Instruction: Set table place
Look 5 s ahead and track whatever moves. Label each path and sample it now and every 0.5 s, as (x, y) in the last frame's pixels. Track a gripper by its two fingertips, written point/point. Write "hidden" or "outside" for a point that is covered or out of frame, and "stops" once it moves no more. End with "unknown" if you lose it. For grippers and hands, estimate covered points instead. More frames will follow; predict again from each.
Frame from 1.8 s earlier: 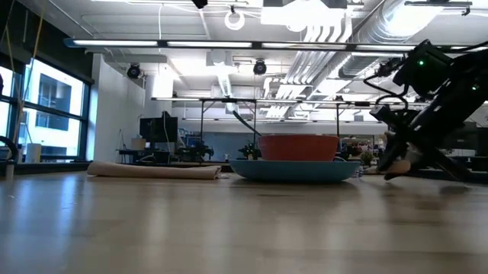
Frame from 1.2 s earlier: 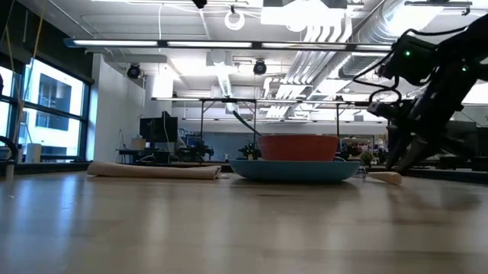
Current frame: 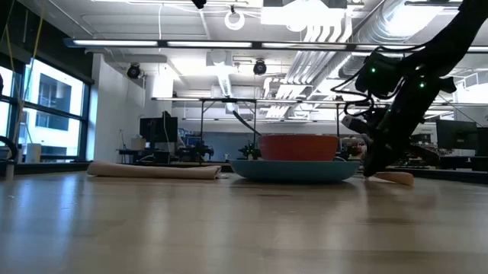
knife with peach handle: (387, 177) (387, 177) (387, 177) (389, 178) (392, 178) (395, 178) (397, 179) stops
robot's right gripper: (364, 175)/(364, 175) (359, 159)/(359, 159) (364, 173)/(364, 173) (365, 166)/(365, 166) (374, 169)/(374, 169) (387, 178)/(387, 178) (390, 168)/(390, 168) (354, 168)/(354, 168) (346, 178)/(346, 178) (356, 159)/(356, 159) (422, 174)/(422, 174)

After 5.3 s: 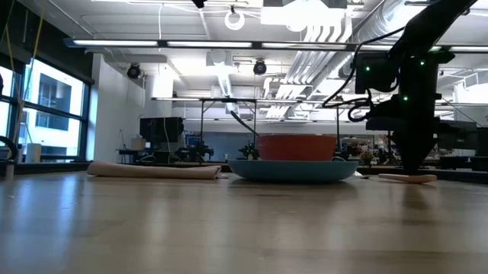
knife with peach handle: (401, 178) (399, 178) (391, 178) stops
robot's left gripper: (202, 8)/(205, 3) (202, 8)/(205, 3) (202, 8)/(205, 2) (202, 8)/(205, 3) (202, 8)/(205, 3) (200, 8)/(203, 3) (200, 12)/(203, 11) (186, 31)/(186, 30) (148, 68)/(148, 68) (138, 87)/(138, 87) (137, 93)/(137, 93)
robot's right gripper: (409, 174)/(410, 174) (415, 182)/(415, 182) (402, 180)/(402, 180) (392, 168)/(392, 168) (401, 176)/(401, 176) (403, 182)/(403, 182) (357, 143)/(357, 143) (378, 30)/(378, 30) (390, 46)/(390, 46) (377, 71)/(377, 71) (375, 93)/(375, 93)

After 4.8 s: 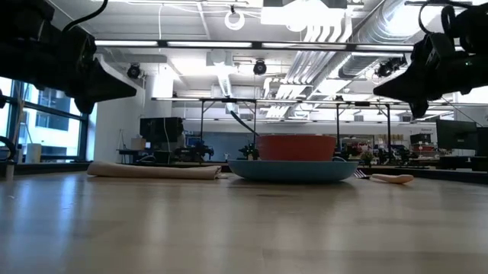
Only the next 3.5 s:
robot's right gripper: (374, 91)/(374, 91) (375, 92)/(375, 92) (384, 65)/(384, 65) stops

